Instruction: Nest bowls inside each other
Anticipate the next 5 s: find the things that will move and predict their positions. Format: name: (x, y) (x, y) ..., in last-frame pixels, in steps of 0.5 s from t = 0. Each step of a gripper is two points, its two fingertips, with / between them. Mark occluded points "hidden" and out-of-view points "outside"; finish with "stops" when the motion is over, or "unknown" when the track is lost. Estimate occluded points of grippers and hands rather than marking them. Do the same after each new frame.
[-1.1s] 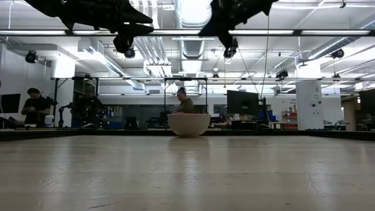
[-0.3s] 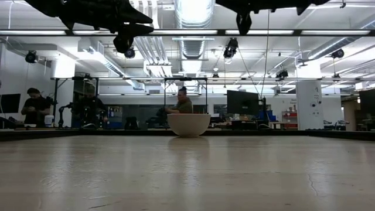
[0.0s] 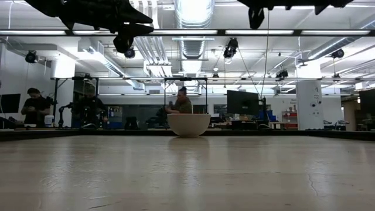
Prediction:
robot's left gripper: (152, 30)/(151, 22) (152, 30)/(151, 22) (152, 30)/(151, 22) (152, 30)/(151, 22) (152, 30)/(151, 22) (152, 30)/(151, 22) outside (119, 2)/outside (106, 18)/(98, 9) (102, 32)/(94, 24) (94, 37)/(85, 30)
robot's right gripper: outside outside (273, 2)/(273, 2) (280, 27)/(280, 27) (288, 23)/(287, 23) (291, 15)/(291, 15) (294, 13)/(294, 13) (295, 12)/(295, 12) (295, 12)/(295, 12) (295, 12)/(295, 12) (293, 23)/(293, 23)

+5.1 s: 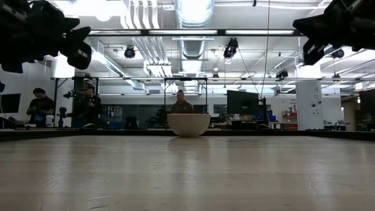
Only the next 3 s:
robot's right gripper: (293, 24)/(293, 24) (291, 37)/(291, 37) stops

